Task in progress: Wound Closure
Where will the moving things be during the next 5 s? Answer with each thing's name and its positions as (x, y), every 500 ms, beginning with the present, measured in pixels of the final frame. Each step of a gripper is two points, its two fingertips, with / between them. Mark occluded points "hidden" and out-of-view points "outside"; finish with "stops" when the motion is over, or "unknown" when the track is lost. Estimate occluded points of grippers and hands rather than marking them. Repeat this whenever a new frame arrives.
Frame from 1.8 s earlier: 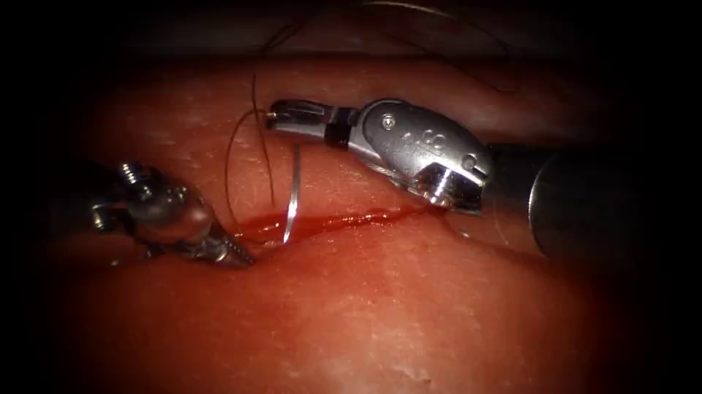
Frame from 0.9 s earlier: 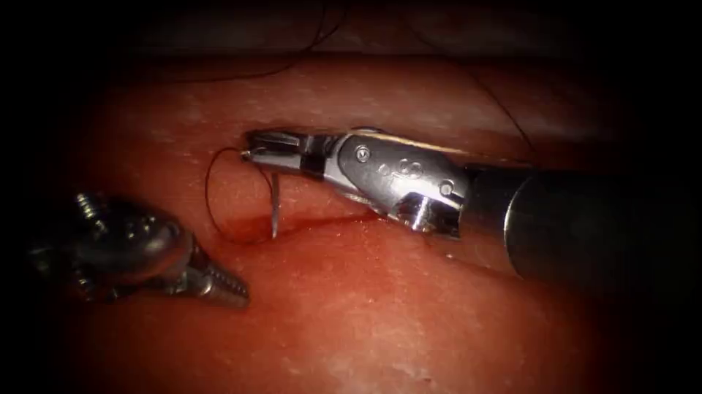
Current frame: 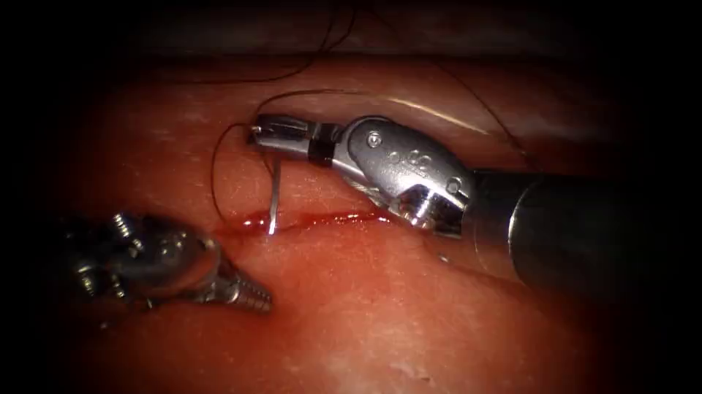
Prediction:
curved suture needle: (275, 177) (276, 182) (275, 181) (272, 188) (272, 196) (268, 215) (256, 240) (264, 247) (274, 242) (272, 213) (272, 217)
thin dark suture thread: (335, 93) (335, 93) (332, 83) (329, 77) (327, 73) (324, 76) (310, 87) (300, 96) (295, 95) (280, 89) (280, 88)
left gripper: (271, 299)/(268, 310) (267, 303)/(263, 314) (266, 304)/(262, 315) (260, 307)/(257, 318) (257, 310)/(253, 319) (253, 313)/(249, 320) (254, 309)/(251, 319) (258, 305)/(254, 316) (262, 296)/(256, 313) (282, 267)/(268, 309) (298, 262)/(289, 304)
right gripper: (257, 120)/(252, 139) (257, 127)/(252, 146) (253, 126)/(250, 145) (250, 135)/(247, 155) (251, 147)/(247, 164) (243, 166)/(239, 180) (227, 198)/(224, 210) (237, 210)/(233, 221) (261, 212)/(257, 225) (292, 163)/(284, 196) (296, 166)/(290, 199)

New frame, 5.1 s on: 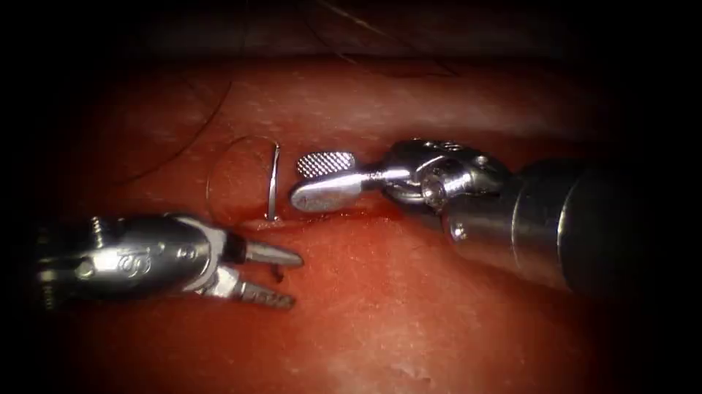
curved suture needle: (272, 218) (259, 228) (239, 242) (216, 244) (181, 194) (154, 167) (141, 174) (128, 190) (113, 180) (106, 167) (106, 167)
thin dark suture thread: (280, 88) (292, 92) (302, 110) (310, 124) (316, 116) (320, 106) (319, 108) (293, 124) (259, 135) (248, 132) (247, 127)
left gripper: (302, 260)/(293, 303) (285, 225)/(286, 240) (261, 234)/(260, 248) (233, 230)/(231, 246) (183, 178)/(178, 205) (135, 153)/(129, 187) (114, 164)/(107, 197) (97, 190)/(91, 219) (71, 192)/(67, 213) (59, 183)/(56, 198) (62, 180)/(59, 194)
right gripper: (297, 166)/(292, 200) (310, 162)/(305, 200) (296, 213)/(293, 237) (284, 253)/(283, 265) (282, 246)/(281, 268) (271, 233)/(269, 262) (256, 219)/(253, 234) (226, 274)/(223, 290) (240, 296)/(246, 361) (257, 266)/(264, 341) (251, 236)/(251, 277)

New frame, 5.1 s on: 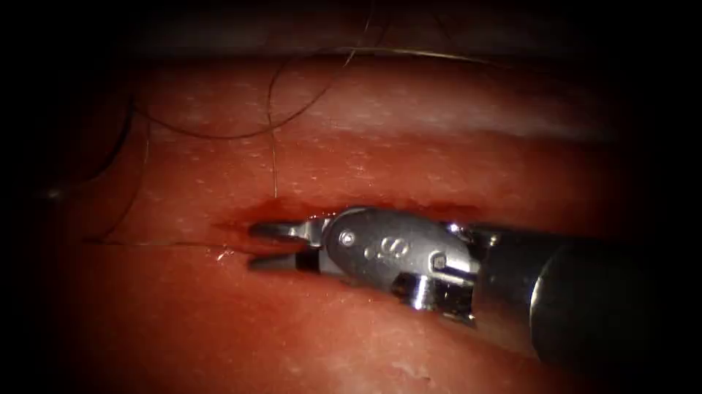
thin dark suture thread: (247, 126) (269, 129) (255, 165) (232, 171) (228, 160) (226, 155) (228, 153) (267, 158) (283, 159) (279, 153) (274, 146)
left gripper: (63, 180)/(59, 194) (71, 185)/(69, 199) (76, 188)/(74, 203) stops
right gripper: (250, 230)/(248, 264) (244, 269)/(244, 285) outside (257, 332)/(307, 393) (303, 287)/(336, 367) (310, 262)/(325, 328) (272, 269)/(274, 294) outside outside (248, 359)/(283, 393) (289, 274)/(311, 360)

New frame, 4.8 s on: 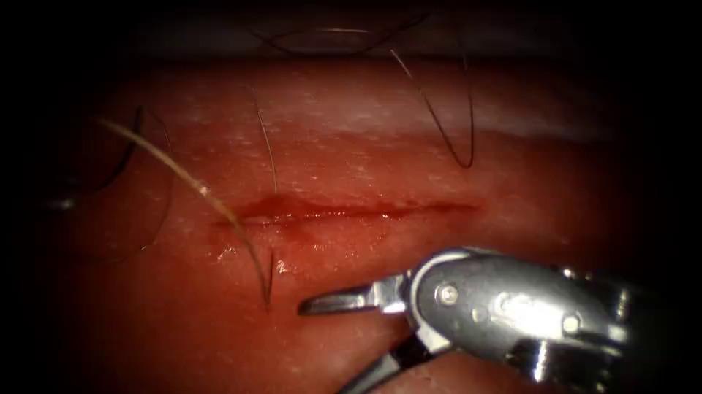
thin dark suture thread: (274, 146) (274, 146) (287, 132) (281, 168) (258, 175) (280, 171) (304, 170) (263, 155) (249, 148) (247, 162) (261, 187)
right gripper: (298, 308)/(329, 393) (274, 224)/(283, 310) (242, 266)/(243, 281) (210, 373)/(213, 375) outside (388, 314)/(439, 393) (379, 300)/(411, 393) (330, 248)/(340, 335) (290, 255)/(291, 283) (278, 290)/(278, 305) outside

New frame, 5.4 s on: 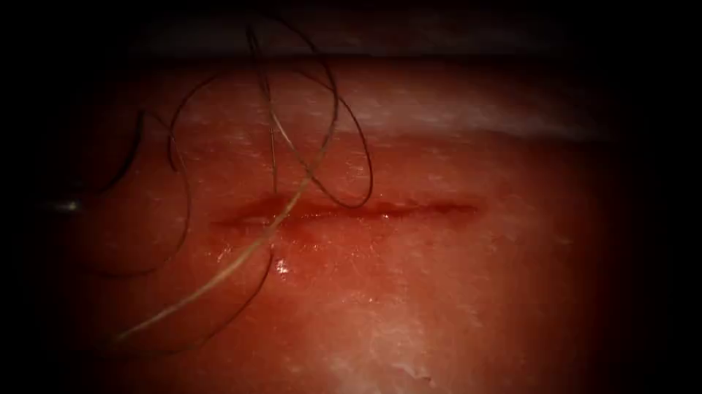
thin dark suture thread: (250, 184) (252, 184) (252, 184) (247, 188) (287, 181) (263, 170) (247, 148) (240, 145) (230, 158) (219, 175) (208, 193)
right gripper: outside (305, 282)/(318, 380) (241, 257)/(253, 315) (216, 379)/(218, 393) outside (227, 383)/(241, 393) (272, 262)/(286, 347) (262, 250)/(261, 330) outside outside outside

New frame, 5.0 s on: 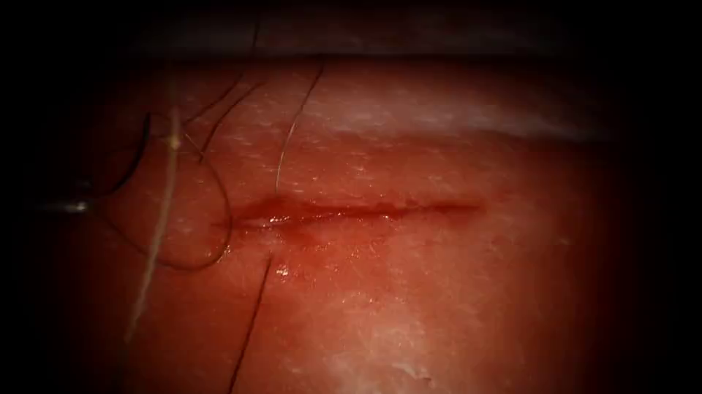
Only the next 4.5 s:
thin dark suture thread: (208, 193) (239, 185) (330, 179) (324, 162) (319, 161) (310, 170) (299, 187) (283, 201) (285, 184) (304, 170)
right gripper: outside outside outside (302, 257)/(301, 344) (251, 258)/(250, 332) (225, 332)/(225, 367) outside outside outside outside

